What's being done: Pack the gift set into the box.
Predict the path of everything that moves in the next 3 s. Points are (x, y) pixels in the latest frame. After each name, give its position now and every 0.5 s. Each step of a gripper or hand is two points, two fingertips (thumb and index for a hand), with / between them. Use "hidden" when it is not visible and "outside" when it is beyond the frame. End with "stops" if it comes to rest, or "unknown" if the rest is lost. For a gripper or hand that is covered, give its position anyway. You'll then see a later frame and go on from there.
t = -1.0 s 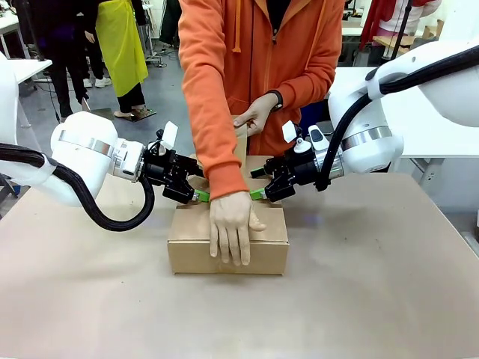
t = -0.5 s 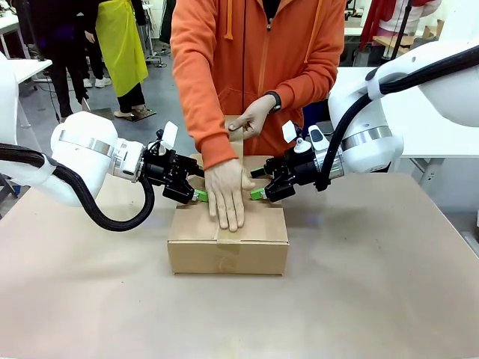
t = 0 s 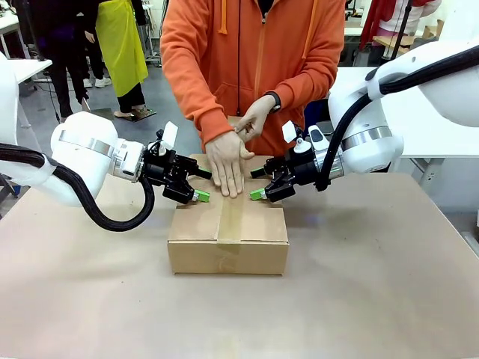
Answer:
hand on the left: (254, 155)/(240, 192) (252, 154)/(240, 188) (251, 150)/(241, 179) (249, 141)/(244, 164) (239, 147)/(231, 164) outside outside
hand on the right: (234, 131)/(239, 142) (239, 143)/(243, 151) (242, 151)/(245, 157) (240, 149)/(243, 158) (271, 153)/(275, 165) (277, 164)/(282, 175) (280, 171)/(287, 180)
robot's left gripper: (209, 198)/(212, 176) (209, 199)/(212, 176) (209, 199)/(212, 176) (209, 198)/(212, 176) (209, 198)/(212, 176) (129, 128)/(136, 103) (37, 137)/(47, 121)
robot's right gripper: (252, 177)/(251, 195) (252, 177)/(252, 196) (252, 177)/(252, 196) (252, 177)/(252, 196) (252, 176)/(251, 195) (300, 136)/(301, 154) (378, 131)/(381, 147)

